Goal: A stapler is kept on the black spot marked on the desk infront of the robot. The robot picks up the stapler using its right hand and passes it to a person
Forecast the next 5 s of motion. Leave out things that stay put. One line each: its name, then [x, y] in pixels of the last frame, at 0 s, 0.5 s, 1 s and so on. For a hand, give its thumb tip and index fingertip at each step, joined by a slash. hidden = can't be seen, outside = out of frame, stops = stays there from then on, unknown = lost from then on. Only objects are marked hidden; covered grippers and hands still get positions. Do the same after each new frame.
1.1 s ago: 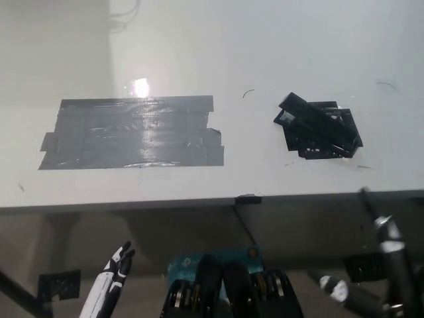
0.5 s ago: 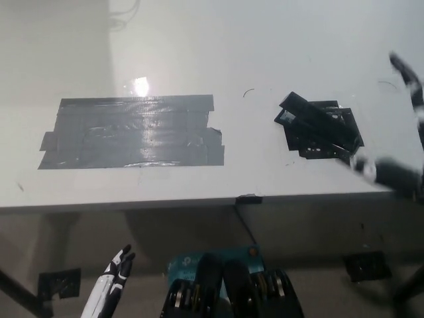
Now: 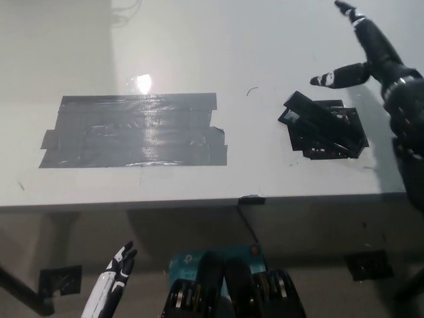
black stapler: [318, 125] [318, 125] [318, 125] [317, 125] [315, 127] [313, 128] [326, 130] [327, 68] [303, 65] [280, 49] [260, 40]
left robot hand: [136, 250]/[132, 241] [137, 247]/[132, 239] [137, 245]/[132, 237] [138, 243]/[133, 234] [138, 238]/[134, 230] [140, 231]/[135, 222] [140, 227]/[135, 218] [140, 223]/[135, 215] [140, 221]/[136, 212] stops
right robot hand: [311, 81]/[335, 2] [300, 103]/[315, 42] [294, 119]/[309, 63] [295, 131]/[308, 82] [280, 133]/[288, 100] [278, 134]/[291, 92] [295, 125]/[294, 106] [297, 57]/[295, 31] [274, 46]/[273, 26] [249, 23]/[252, 6] [227, 13]/[231, 0]
human hand: outside outside outside outside outside outside outside outside outside [273, 66]/[245, 73] [282, 95]/[249, 96]

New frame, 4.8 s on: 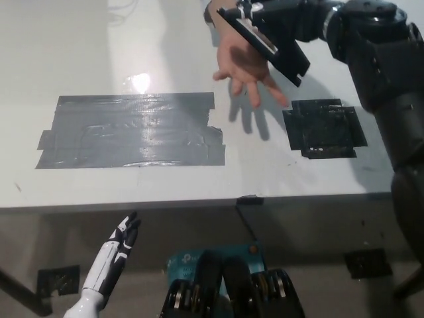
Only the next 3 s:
black stapler: [269, 40] [246, 39] [241, 36] [238, 22] hidden hidden hidden
left robot hand: [140, 221]/[136, 212] [141, 218]/[136, 209] [143, 217]/[138, 209] [144, 218]/[140, 209] [144, 219]/[140, 211] [145, 225]/[140, 216] [145, 236]/[141, 227]
right robot hand: [238, 10]/[242, 0] [209, 17]/[215, 0] [210, 30]/[209, 2] [216, 42]/[213, 0] outside [277, 97]/[309, 30] [293, 219]/[327, 150]
human hand: [287, 105]/[256, 106] [275, 81]/[238, 80] [275, 70]/[242, 61] [268, 46]/[236, 46] outside outside outside

